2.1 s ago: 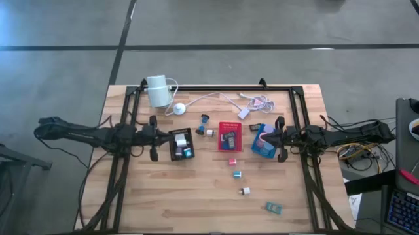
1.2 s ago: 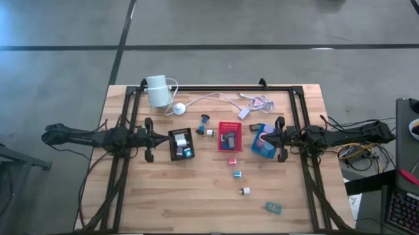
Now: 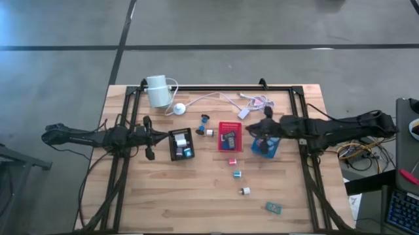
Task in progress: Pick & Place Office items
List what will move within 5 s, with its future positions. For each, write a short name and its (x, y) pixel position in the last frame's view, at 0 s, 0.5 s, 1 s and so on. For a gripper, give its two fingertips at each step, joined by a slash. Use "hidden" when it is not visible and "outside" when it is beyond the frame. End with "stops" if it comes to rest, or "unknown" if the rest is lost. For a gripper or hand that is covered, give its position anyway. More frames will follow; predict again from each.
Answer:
robot's left gripper: (169, 134)/(169, 134) (169, 134)/(169, 134) (169, 134)/(169, 134) (169, 127)/(169, 127) (187, 120)/(187, 121) (202, 124)/(206, 129) (198, 124)/(205, 134) (197, 123)/(204, 132) (192, 118)/(199, 128) (191, 119)/(198, 128) (192, 120)/(195, 126)
robot's right gripper: (245, 129)/(245, 129) (239, 129)/(239, 129) (249, 131)/(249, 131) (256, 131)/(256, 131) stops

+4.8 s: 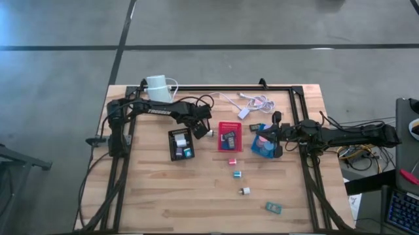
robot's left gripper: (191, 119)/(196, 126) (194, 118)/(197, 124) (197, 118)/(199, 125) (193, 132)/(194, 140) (196, 140)/(196, 148) (196, 142)/(196, 150) (198, 143)/(198, 151) (200, 141)/(200, 149) stops
robot's right gripper: (256, 133)/(256, 133) (256, 133)/(256, 133) (256, 133)/(256, 133) (253, 135)/(253, 135) (243, 143)/(243, 143) (227, 150)/(225, 142) (219, 153)/(215, 136) (215, 152)/(211, 135) (213, 152)/(211, 136) (212, 150)/(209, 137) (211, 148)/(210, 139)

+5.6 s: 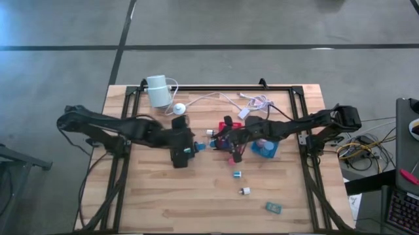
blue hourglass with black caps: (206, 145) (217, 144) (242, 138) (255, 136) (255, 135) (257, 131) (266, 128) (259, 142) hidden hidden hidden
robot's left gripper: (196, 134)/(196, 151) (180, 140)/(180, 145) (174, 140)/(174, 140) stops
robot's right gripper: (213, 148)/(211, 139) (224, 149)/(222, 139) (249, 142)/(247, 132) (263, 141)/(262, 131) (264, 142)/(262, 132) (263, 131)/(263, 122) (265, 132)/(266, 123) (262, 146)/(262, 137) (262, 149)/(261, 140) stops

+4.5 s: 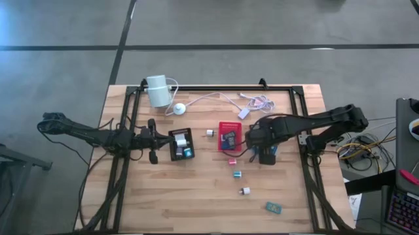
robot's right gripper: (262, 149)/(261, 140) (260, 150)/(260, 142) (260, 153)/(261, 144) (260, 155)/(260, 145) (260, 155)/(261, 144) (261, 152)/(262, 139) (259, 141)/(258, 132) (260, 146)/(260, 145) (263, 148)/(263, 148) stops

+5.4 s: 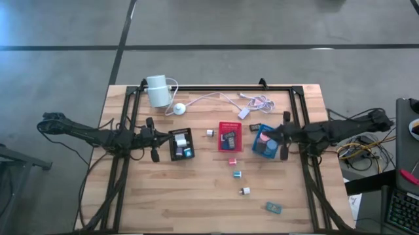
small black rectangular box: (256, 127) (256, 127) hidden hidden hidden hidden hidden hidden hidden hidden (241, 119)
robot's right gripper: (263, 134)/(263, 134) (261, 121)/(261, 121) (252, 119)/(252, 119) (251, 129)/(251, 124) (249, 131)/(249, 120) (251, 132)/(251, 121) (252, 134)/(251, 123) (251, 133)/(251, 127) (248, 129)/(248, 124) (235, 127)/(234, 122) (237, 120)/(237, 114)

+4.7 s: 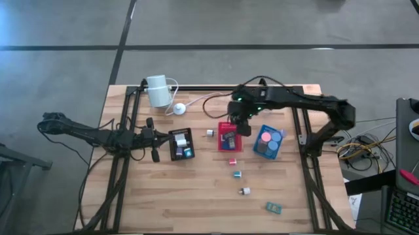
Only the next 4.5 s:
small black rectangular box: hidden (247, 122) (260, 128) (264, 131) (263, 133) (259, 132) (254, 129) (250, 127) hidden hidden
robot's right gripper: (232, 124)/(231, 118) (245, 122)/(244, 116) (264, 130)/(263, 124) (269, 133)/(268, 127) (266, 136)/(265, 130) (265, 137)/(264, 130) (264, 132)/(263, 126) (245, 128)/(245, 123) (230, 132)/(230, 127) (225, 134)/(226, 129)

